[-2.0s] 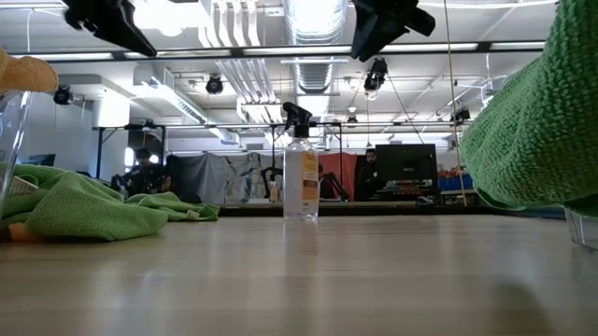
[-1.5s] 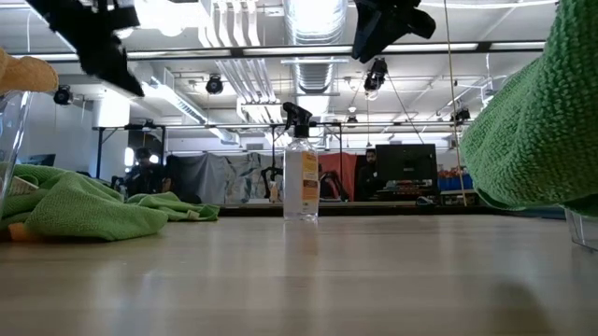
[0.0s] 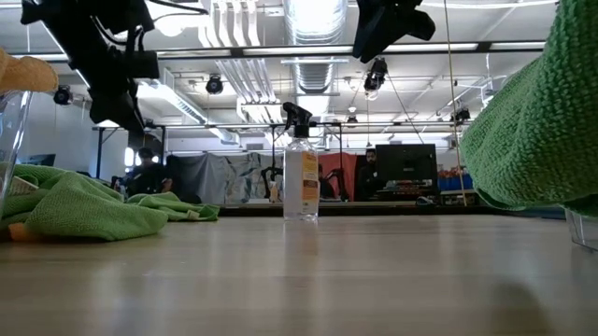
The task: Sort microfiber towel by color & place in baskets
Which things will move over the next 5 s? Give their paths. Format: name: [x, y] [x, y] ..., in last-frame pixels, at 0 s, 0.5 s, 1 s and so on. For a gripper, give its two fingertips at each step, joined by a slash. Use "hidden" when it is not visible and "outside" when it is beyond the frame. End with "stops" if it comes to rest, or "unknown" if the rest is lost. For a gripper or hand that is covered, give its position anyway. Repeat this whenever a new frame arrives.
green microfiber towel: [168, 208] [168, 208] [168, 208] [170, 209] [171, 209] [167, 208] [163, 208] [164, 208] [167, 208] [188, 185] [234, 117]
clear plastic basket: [4, 163] [4, 163] [4, 163] [8, 168] [15, 172] stops
orange microfiber towel: [9, 78] [9, 78] [9, 78] [12, 84] [17, 91] stops
robot's left gripper: [142, 127]/[142, 133] [158, 169]/[158, 171] [176, 177]/[177, 177] [163, 208]/[165, 209] [173, 205]/[174, 204] [160, 207]/[163, 207] [148, 220]/[151, 220] [152, 220]/[154, 220] [158, 219]/[158, 219] [199, 154]/[199, 154] [230, 63]/[230, 63]
robot's right gripper: [356, 59]/[362, 63] [356, 59]/[362, 63] [356, 59]/[362, 63] [366, 64]/[370, 67] [369, 65]/[374, 67] [369, 65]/[374, 67] [369, 65]/[374, 67] [369, 65]/[374, 67] [369, 65]/[374, 67] [366, 64]/[371, 66] [341, 52]/[346, 55]

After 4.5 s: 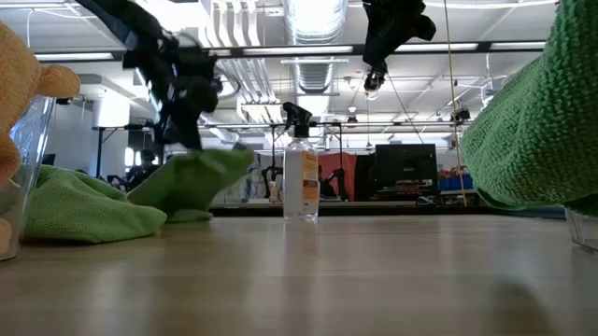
green microfiber towel: [188, 185] [234, 117] [244, 77] [248, 58] [240, 26] [235, 17] [235, 17] [238, 18] [240, 19] stops
robot's left gripper: [199, 154]/[199, 154] [230, 63]/[230, 63] [238, 18]/[238, 18] outside outside outside outside outside outside outside outside
robot's right gripper: [366, 64]/[371, 66] [341, 52]/[346, 55] [310, 25]/[316, 30] [288, 23]/[294, 27] [275, 15]/[280, 20] outside/[270, 4] [266, 3]/[271, 8] [266, 3]/[271, 8] [250, 14]/[255, 19] outside outside

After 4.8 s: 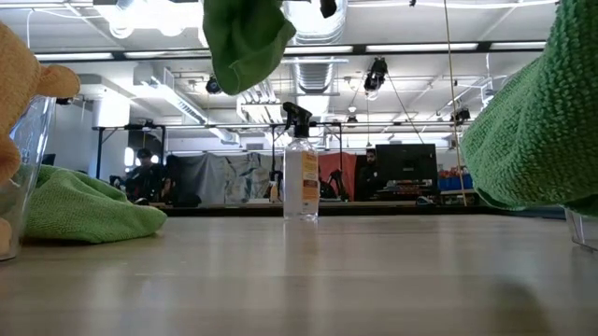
green microfiber towel: [245, 22] [242, 17] [239, 11] [236, 6] [226, 8] [231, 14] [232, 23] [248, 47] [301, 79] [372, 79] [415, 117]
robot's left gripper: outside outside outside outside outside outside outside outside [188, 3]/outside [183, 4]/outside [185, 8]/outside
robot's right gripper: outside outside/[266, 1] outside/[267, 4] outside/[267, 6] outside outside outside outside outside outside [421, 2]/[421, 2]

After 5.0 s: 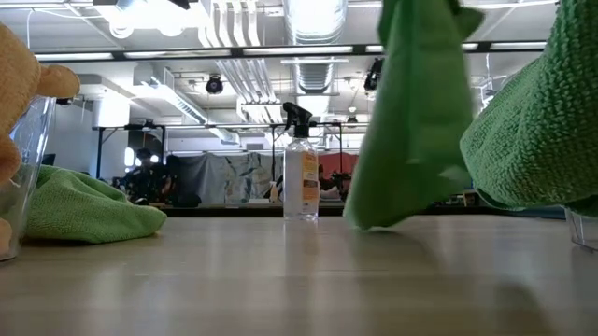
green microfiber towel: [415, 117] [497, 126] [542, 65] [553, 58] stops
robot's left gripper: [185, 8]/outside [203, 50]/[213, 42] [230, 67]/[242, 58] [238, 40]/[249, 28] [241, 33]/[251, 20] [235, 38]/[246, 26] [225, 47]/[235, 36] [161, 77]/[161, 68] [83, 108]/[70, 88] [68, 134]/[53, 110] [68, 156]/[49, 136]
robot's right gripper: [421, 2]/[421, 2] outside outside outside outside outside outside outside outside/[432, 3] outside/[408, 8] outside/[402, 5]

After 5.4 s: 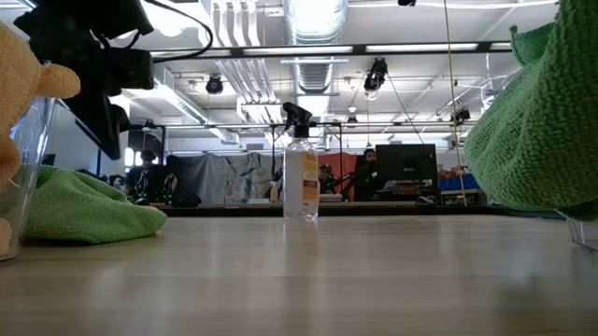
green microfiber towel: [75, 208] [75, 208] [74, 209] [73, 210] [91, 196] [120, 172] [149, 148] [207, 102] [258, 60] [255, 59] [259, 47]
robot's left gripper: [115, 155]/[106, 141] [98, 175]/[95, 165] [82, 186]/[81, 178] [62, 212]/[64, 202] [70, 218]/[73, 208] [87, 201]/[87, 198] [162, 104]/[162, 103] outside outside outside outside
robot's right gripper: outside/[402, 5] outside/[402, 5] outside/[403, 6] outside/[402, 6] outside/[402, 5] outside/[402, 5] outside/[396, 10] outside/[320, 3] outside outside outside

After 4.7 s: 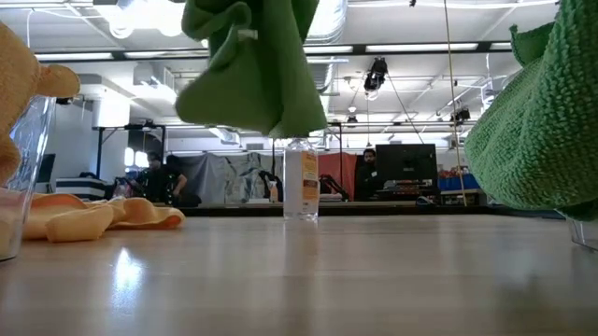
green microfiber towel: [254, 60] [262, 39] [273, 35] [270, 36] [268, 37] [265, 37] [316, 37] [368, 36] [419, 35] [488, 37] [548, 45]
robot's left gripper: outside outside outside outside outside outside outside outside [213, 3]/outside [215, 7]/outside [215, 8]/outside

